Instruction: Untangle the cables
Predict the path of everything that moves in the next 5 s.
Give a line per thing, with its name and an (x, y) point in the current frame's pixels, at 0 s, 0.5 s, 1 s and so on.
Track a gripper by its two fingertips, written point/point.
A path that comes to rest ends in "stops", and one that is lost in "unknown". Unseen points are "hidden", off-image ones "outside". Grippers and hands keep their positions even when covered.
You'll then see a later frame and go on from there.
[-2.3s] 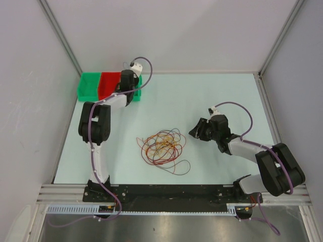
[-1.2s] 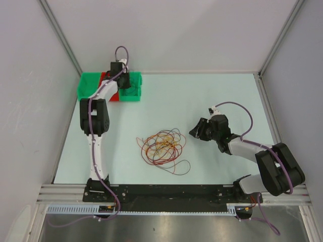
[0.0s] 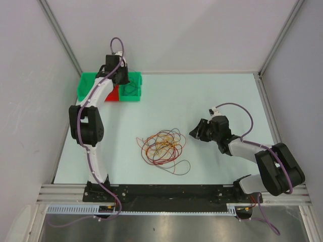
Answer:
row of green and red bins: (110, 87) (110, 87) (110, 87) (110, 87) (110, 87) (110, 87) (114, 87) (123, 86) stops
dark blue cable: (130, 85) (132, 86) (132, 86) (131, 86) (130, 86) (130, 86) (134, 86) (143, 85) stops
robot's left gripper: (128, 81)/(128, 81) (127, 87)/(127, 87) (126, 84)/(126, 84) (120, 82)/(120, 82) (120, 81)/(120, 81) (115, 79)/(115, 79) (120, 83)/(120, 83) (129, 89)/(129, 89) (136, 80)/(136, 80) (140, 82)/(140, 82) (142, 86)/(143, 86)

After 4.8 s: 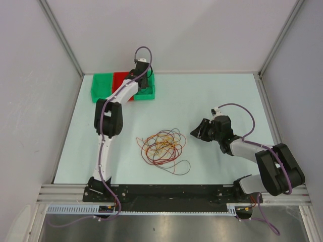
red cable: (161, 149) (161, 149) (161, 149) (161, 149) (161, 149) (161, 149) (161, 149) (161, 149) (162, 149) (162, 144) (160, 136)
robot's left gripper: (142, 86)/(142, 86) (140, 85)/(145, 85) (133, 75)/(144, 74) (138, 105)/(150, 107) (145, 130)/(156, 134) (149, 134)/(158, 136) (147, 138)/(154, 140) (148, 138)/(151, 139) (148, 140)/(150, 141) (148, 137)/(148, 137) (149, 122)/(149, 122)

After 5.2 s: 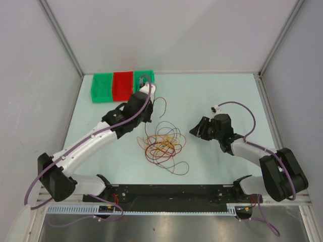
red cable: (159, 134) (158, 107) (157, 95) (157, 94) (157, 97) (159, 102) (166, 106) (167, 105) (168, 110) (166, 118) (164, 127)
robot's left gripper: (149, 111)/(149, 111) (144, 70)/(144, 70) (145, 55)/(145, 55) (145, 57)/(145, 57) (144, 60)/(144, 60) (144, 81)/(144, 81) (151, 105)/(151, 105) (158, 110)/(158, 110) (167, 114)/(167, 115) (164, 115)/(166, 115) (161, 112)/(163, 114)
robot's right gripper: (190, 131)/(195, 133) (184, 107)/(191, 107) (160, 130)/(168, 126) (160, 130)/(169, 127) (164, 126)/(164, 126) (169, 105)/(169, 105) (177, 93)/(177, 93) (176, 91)/(176, 91) (171, 97)/(171, 97) (166, 104)/(166, 104) (163, 104)/(163, 104)

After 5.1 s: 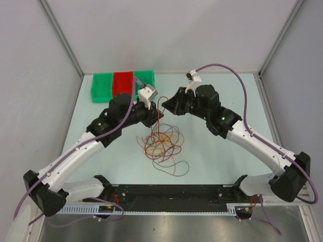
red cable: (164, 128) (165, 129) (169, 124) (173, 120) (173, 120) (173, 120) (174, 119) (175, 118) (161, 88) (135, 69) (115, 54)
robot's left gripper: (161, 113)/(163, 115) (155, 111)/(163, 118) (143, 107)/(155, 115) (143, 115)/(157, 125) (153, 112)/(166, 123) (159, 113)/(172, 124) (160, 112)/(170, 120) (165, 113)/(165, 113) (148, 86)/(148, 86) (122, 66)/(122, 66) (104, 55)/(104, 55)
robot's right gripper: (163, 104)/(163, 104) (164, 104)/(164, 104) (177, 98)/(177, 98) (181, 97)/(181, 97) (181, 97)/(181, 97) (182, 97)/(182, 97) (182, 97)/(182, 97) (182, 97)/(182, 97) (189, 99)/(202, 102) (192, 120)/(205, 124) (188, 130)/(200, 133)

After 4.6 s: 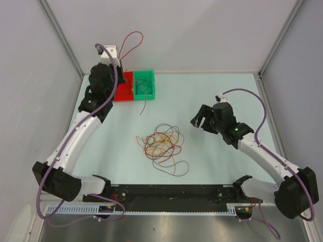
red cable: (132, 67) (113, 53) (114, 51) (117, 63) (119, 73) (121, 77) (122, 82) stops
robot's left gripper: (120, 66)/(120, 66) (103, 53)/(103, 53) (103, 47)/(103, 47) (104, 54)/(104, 54) (114, 79)/(114, 79) (117, 84)/(117, 84) (119, 92)/(119, 92) (123, 94)/(123, 94) (125, 95)/(126, 94) (121, 95)/(128, 93) (118, 82)/(126, 80)
robot's right gripper: (192, 121)/(204, 125) (188, 131)/(199, 134) (186, 132)/(196, 134) stops

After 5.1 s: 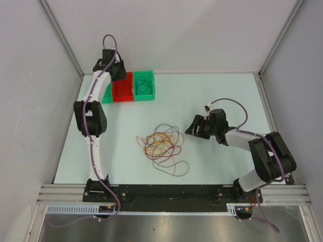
robot's left gripper: (118, 80)/(126, 78) (122, 84)/(122, 84) (122, 91)/(122, 91) (120, 92)/(120, 92) (118, 85)/(118, 85) (116, 89)/(125, 87) (110, 76)/(117, 75) (122, 83)/(122, 83) (124, 82)/(124, 82) (122, 87)/(122, 87) (123, 86)/(123, 86)

